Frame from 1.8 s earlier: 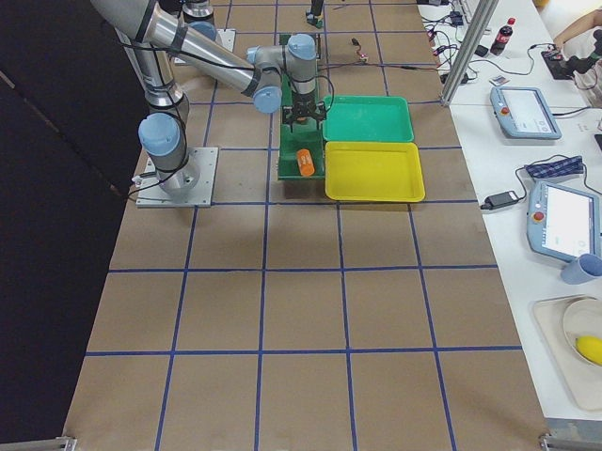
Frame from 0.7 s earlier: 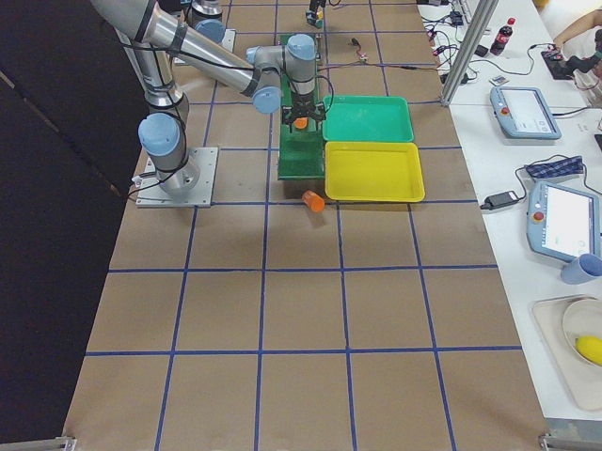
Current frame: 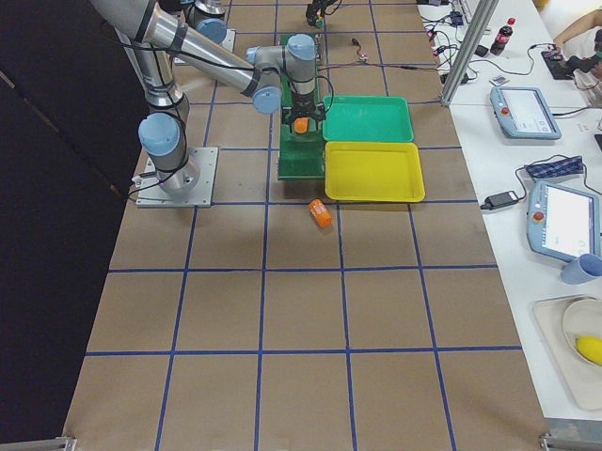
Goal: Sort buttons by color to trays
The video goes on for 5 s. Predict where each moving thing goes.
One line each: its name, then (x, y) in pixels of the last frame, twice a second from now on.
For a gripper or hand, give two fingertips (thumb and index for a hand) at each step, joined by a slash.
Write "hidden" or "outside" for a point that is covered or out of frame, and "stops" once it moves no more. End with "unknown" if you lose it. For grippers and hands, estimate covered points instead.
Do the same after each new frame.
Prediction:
plain orange cylinder: (301, 122) (301, 126) (301, 128) (301, 131) (301, 134) (302, 137) (302, 141) (302, 144) (302, 148) (302, 152) (302, 155)
robot's left gripper: (320, 21)/(310, 28) (321, 23)/(310, 30) (320, 26)/(313, 31) (321, 25)/(316, 28) (321, 18)/(318, 22) (321, 16)/(321, 21) (315, 27)/(316, 32) (308, 33)/(309, 38) (308, 29)/(311, 37) (325, 1)/(328, 11) outside
robot's right gripper: (292, 132)/(316, 130) (292, 132)/(316, 130) (292, 132)/(316, 130) (292, 132)/(316, 129) (292, 132)/(316, 129) (292, 131)/(316, 129) (292, 131)/(316, 129) (292, 130)/(316, 128) (294, 125)/(317, 130) (297, 119)/(313, 131) (301, 116)/(307, 132)

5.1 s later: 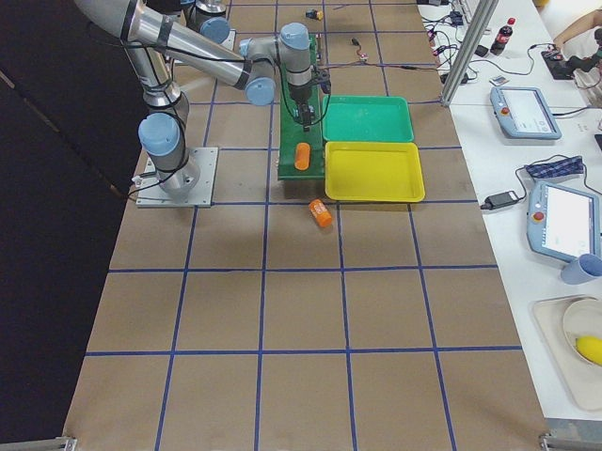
plain orange cylinder: (302, 156) (302, 160) (303, 163) (303, 167) (303, 176) (298, 185) (292, 195) (289, 201) stops
green push button: (304, 113) (304, 116) (304, 118) (304, 121) (304, 125) (304, 126) (304, 126) (314, 123) (337, 115) (351, 113) (356, 116)
robot's left gripper: outside outside/(316, 7) (317, 9)/(312, 16) (316, 14)/(311, 21) (316, 12)/(314, 15) (319, 5)/(318, 9) (320, 7)/(321, 11) (314, 19)/(315, 23) (306, 28)/(308, 32) stops
robot's right gripper: (301, 115)/(307, 131) (304, 114)/(305, 131) (303, 115)/(304, 132) (301, 118)/(303, 135) (300, 120)/(302, 137) (300, 120)/(302, 137) (301, 121)/(303, 134) (304, 123)/(305, 130) (330, 114)/(332, 120) (351, 111)/(353, 118) (348, 105)/(352, 123)

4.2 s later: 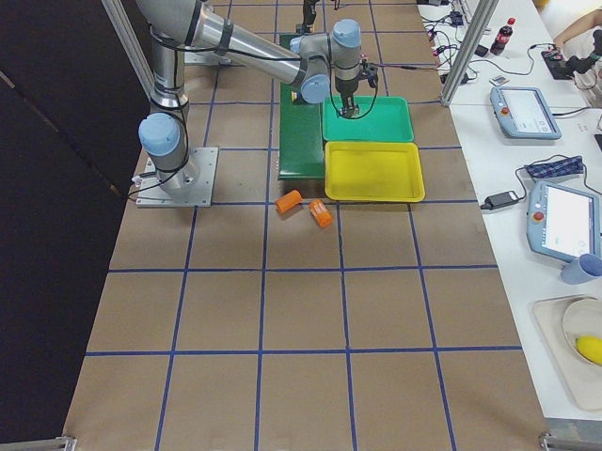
green push button: (349, 111) (354, 114) (358, 118) stops
yellow push button: (301, 97) (301, 100) (302, 103) (302, 106) (302, 108) (302, 111) (302, 114) (303, 117) (307, 120) (318, 125) (330, 132)
robot's left gripper: (304, 30)/(305, 34) (303, 31)/(305, 36) (308, 20)/(313, 29) outside/(327, 7) outside outside/(322, 1) outside/(318, 1) outside/(314, 2) stops
robot's right gripper: (345, 111)/(346, 117) (350, 108)/(354, 121) (340, 106)/(345, 124) (318, 114)/(323, 131) (304, 117)/(309, 134) (302, 114)/(305, 132) (299, 107)/(301, 125) (298, 109)/(300, 126) (297, 115)/(299, 129) (303, 121)/(304, 128) (334, 136)/(335, 142)

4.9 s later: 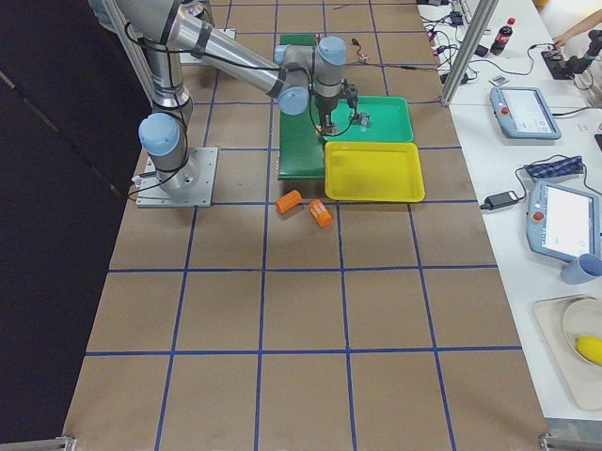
yellow push button: (327, 129) (344, 152) (359, 173) stops
green push button: hidden hidden (306, 93) hidden hidden hidden hidden (306, 109) (306, 112) (308, 113) (318, 115)
person's hand: outside outside (17, 57)/(10, 72) (69, 121)/(68, 130) (110, 182)/(114, 186) (94, 227)/(100, 232) (73, 296)/(80, 299) (49, 357)/(58, 359) (24, 408)/(33, 411) outside outside
robot's right gripper: (328, 132)/(329, 138) (355, 160)/(358, 167) (352, 161)/(358, 178) (341, 145)/(346, 165) (316, 127)/(320, 145) (305, 125)/(308, 144) (303, 113)/(305, 131) (300, 105)/(301, 122) (298, 106)/(299, 122) (298, 112)/(299, 121) (313, 108)/(314, 116)

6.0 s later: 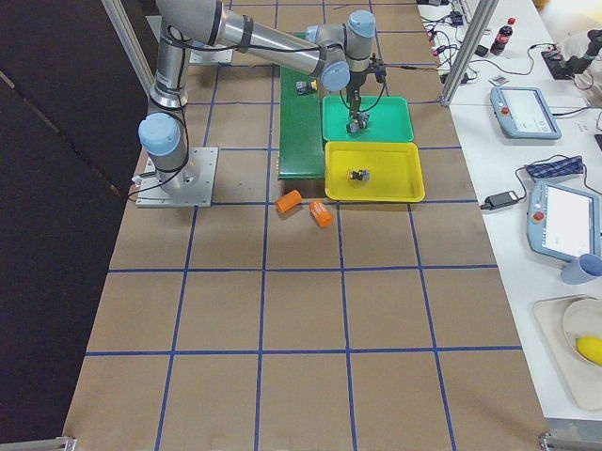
yellow push button: (307, 87) hidden hidden hidden hidden (307, 99) (307, 102) (307, 105) (323, 115) (348, 130) (362, 142)
robot's right gripper: (349, 104)/(352, 114) (339, 103)/(343, 120) (309, 113)/(312, 130) (303, 117)/(306, 134) (303, 106)/(304, 124) (298, 94)/(297, 112) (295, 97)/(295, 113) (295, 104)/(295, 113) (306, 103)/(306, 110) (337, 128)/(339, 135) (352, 144)/(355, 154)

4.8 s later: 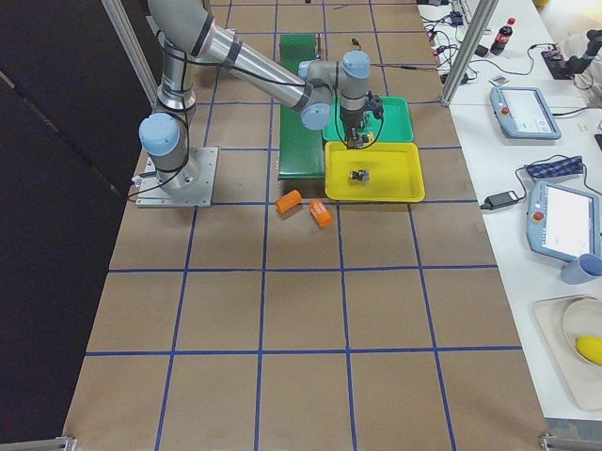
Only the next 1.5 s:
yellow push button: (362, 139) (362, 147) (362, 154) (362, 160)
robot's right gripper: (349, 143)/(351, 150) (350, 136)/(355, 153) (339, 90)/(345, 108) (328, 57)/(333, 75)

